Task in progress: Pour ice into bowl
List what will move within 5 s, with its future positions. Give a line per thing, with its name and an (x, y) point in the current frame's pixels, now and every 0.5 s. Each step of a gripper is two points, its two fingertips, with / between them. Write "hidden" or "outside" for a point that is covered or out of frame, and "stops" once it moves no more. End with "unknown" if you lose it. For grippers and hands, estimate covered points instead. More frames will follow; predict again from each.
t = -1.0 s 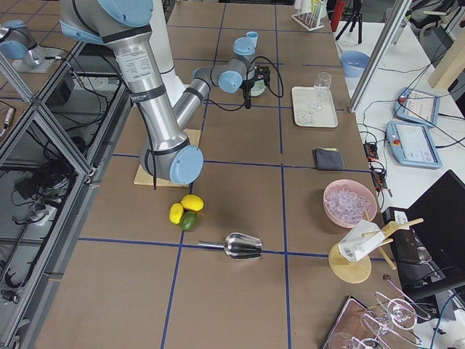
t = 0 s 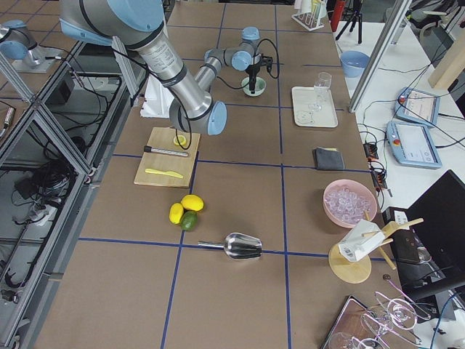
small pale green bowl: (254, 87) (254, 87) (255, 85) (257, 83) (258, 82) (256, 107) (253, 136) (250, 162) (250, 170) (251, 177) hidden
robot's right gripper: (254, 83)/(253, 94) (252, 88)/(251, 95) (252, 92)/(252, 94) (254, 88)/(254, 88) (258, 89)/(258, 89) (264, 110)/(264, 111) (260, 144)/(261, 145) (252, 175)/(252, 175) (253, 191)/(253, 192) (254, 188)/(255, 196) (257, 182)/(261, 202)

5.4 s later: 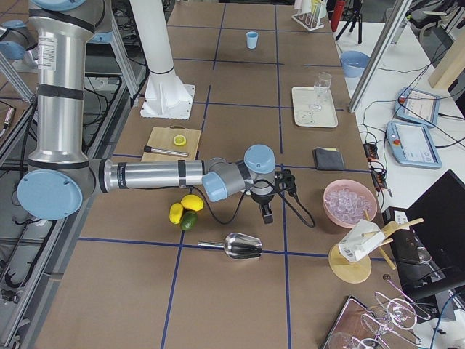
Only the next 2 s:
robot's right gripper: (261, 197)/(267, 219) (251, 230)/(259, 256) (243, 244)/(246, 274) (240, 246)/(242, 276) (238, 247)/(241, 276)

